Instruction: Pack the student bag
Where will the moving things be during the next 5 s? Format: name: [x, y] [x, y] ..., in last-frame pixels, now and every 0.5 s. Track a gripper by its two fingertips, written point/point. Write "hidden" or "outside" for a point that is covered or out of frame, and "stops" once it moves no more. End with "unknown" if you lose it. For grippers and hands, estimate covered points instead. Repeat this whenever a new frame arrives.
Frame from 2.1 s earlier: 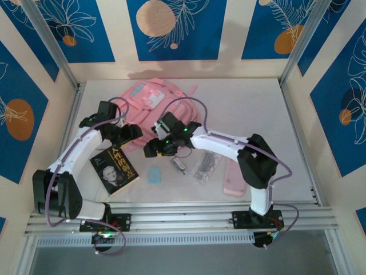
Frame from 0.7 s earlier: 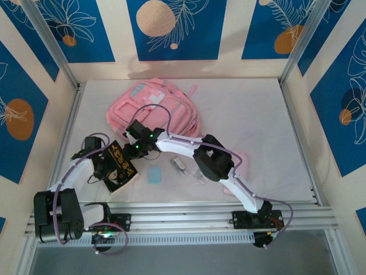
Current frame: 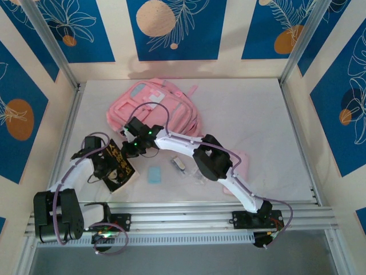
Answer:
black book with gold lettering: [115, 167] [124, 160] [138, 140] [152, 120] [152, 119] [154, 121] [155, 120] [155, 116] [156, 112] [167, 107] [213, 100]
robot's left gripper: [111, 172]/[115, 167] [99, 144]/[111, 134] [104, 125]/[114, 113] [127, 120]/[134, 108] [136, 124]/[144, 113] [142, 118]/[145, 112] [142, 112]/[143, 110] [142, 103]/[143, 101] [143, 104]/[144, 102] [145, 112]/[151, 102] [163, 117]/[175, 115]
robot's right gripper: [122, 158]/[123, 158] [129, 149]/[129, 149] [151, 118]/[151, 118] [162, 112]/[162, 113] [164, 111]/[164, 111] [166, 113]/[166, 113] [165, 117]/[174, 129] [151, 123]/[159, 140] [153, 120]/[155, 132] [167, 117]/[168, 119] [217, 109]/[218, 111]

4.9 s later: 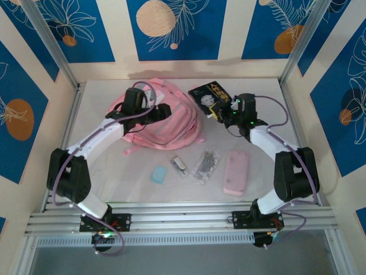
black book with gold lettering: [210, 99] [224, 105] [222, 109] [212, 111] [209, 114] [195, 120] hidden hidden hidden hidden hidden
robot's left gripper: [159, 116]/[170, 112] [165, 127]/[178, 130] [170, 131]/[170, 131] [162, 105]/[162, 105] [161, 102]/[161, 102] [163, 97]/[163, 97] [165, 96]/[165, 96] [165, 97]/[165, 97] [160, 103]/[168, 99] [136, 134]/[144, 128] [133, 145]/[140, 139]
robot's right gripper: [210, 109]/[211, 111] [227, 115]/[228, 117] [227, 119]/[228, 121] [216, 123]/[217, 125] [213, 127]/[214, 128] [206, 134]/[208, 135] [165, 122]/[166, 124] [167, 120]/[173, 126] [183, 132]/[192, 137] [172, 144]/[183, 145] [160, 148]/[170, 147]

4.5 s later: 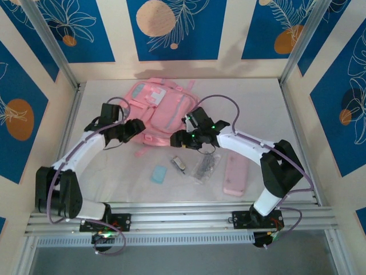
pink backpack: [160, 112] [160, 112] [161, 111] [161, 111] [162, 110] [166, 110] [169, 110] [167, 109] [163, 109] stops
robot's left gripper: [136, 134]/[144, 128] [133, 146]/[139, 139] [138, 136]/[142, 131] [142, 130]/[142, 130] [146, 130]/[146, 130] [148, 130]/[148, 130] [151, 132]/[151, 132] [145, 129]/[145, 129] [132, 125]/[141, 114] [142, 136]/[149, 125] [148, 132]/[148, 132]
robot's right gripper: [172, 144]/[183, 145] [160, 148]/[170, 147] [157, 146]/[167, 145] [151, 156]/[160, 153] [150, 149]/[160, 145] [152, 139]/[152, 139] [170, 147]/[170, 147] [194, 145]/[194, 145] [166, 145]/[166, 145] [148, 143]/[149, 143] [173, 150]/[174, 150]

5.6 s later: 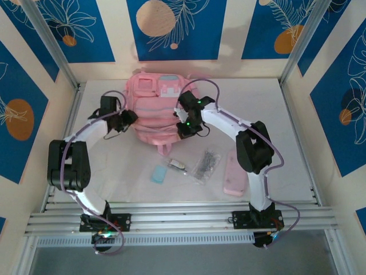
robot's left gripper: [132, 123]/[137, 118] [124, 142]/[135, 127] [137, 136]/[138, 133] [136, 137]/[136, 137] [136, 135]/[136, 135] [125, 133]/[125, 133] [122, 136]/[122, 136] [123, 137]/[123, 136] [121, 132]/[121, 132] [120, 128]/[122, 127] [113, 119]/[122, 115]
robot's right gripper: [182, 138]/[183, 137] [155, 132]/[155, 132] [150, 140]/[150, 140] [178, 143]/[178, 143] [199, 121]/[199, 121] [196, 131]/[200, 130] [182, 110]/[192, 109] [168, 115]/[179, 116] [162, 121]/[172, 123] [151, 129]/[160, 133] [180, 108]/[188, 112]

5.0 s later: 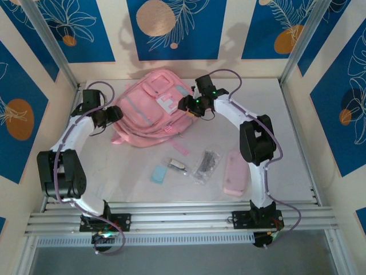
pink backpack: [155, 108] [155, 108] [155, 108] [155, 109] [155, 109] [155, 110] [155, 110] [157, 110] [159, 110] [161, 109] [163, 110]
robot's left gripper: [112, 120]/[121, 115] [147, 125]/[155, 122] [157, 131]/[164, 128] [164, 133]/[168, 131] [164, 132]/[168, 130] [166, 130]/[167, 130] [154, 136]/[154, 136] [143, 137]/[143, 137] [154, 133]/[154, 133] [160, 130]/[160, 130] [154, 133]/[154, 133]
robot's right gripper: [179, 109]/[187, 113] [183, 108]/[187, 110] [184, 109]/[184, 110] [184, 110]/[184, 110] [184, 110]/[184, 110] [184, 110]/[184, 111] [186, 113]/[186, 114] [186, 110]/[187, 110] [184, 114]/[191, 121] [165, 120]/[171, 128] [166, 124]/[166, 124]

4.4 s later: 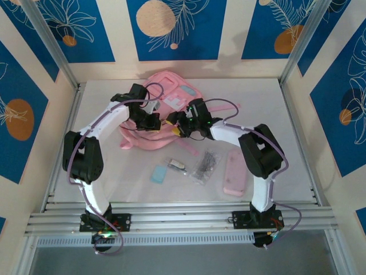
pink backpack: [161, 109] [163, 110] [165, 110] [166, 110] [166, 110] [166, 110] [167, 109] stops
robot's left gripper: [160, 130]/[160, 130] [155, 133]/[155, 133] [140, 131]/[140, 131] [154, 131]/[162, 129] [162, 135]/[169, 133] [168, 139]/[173, 138] [172, 138]/[174, 137] [178, 134]/[178, 134] [175, 134]/[177, 134] [173, 134]/[174, 134] [171, 136]/[171, 136]
robot's right gripper: [167, 121]/[172, 129] [165, 124]/[166, 124] [179, 123]/[179, 123] [177, 123]/[178, 124] [177, 124]/[177, 124] [177, 124]/[177, 124] [178, 122]/[179, 122] stops

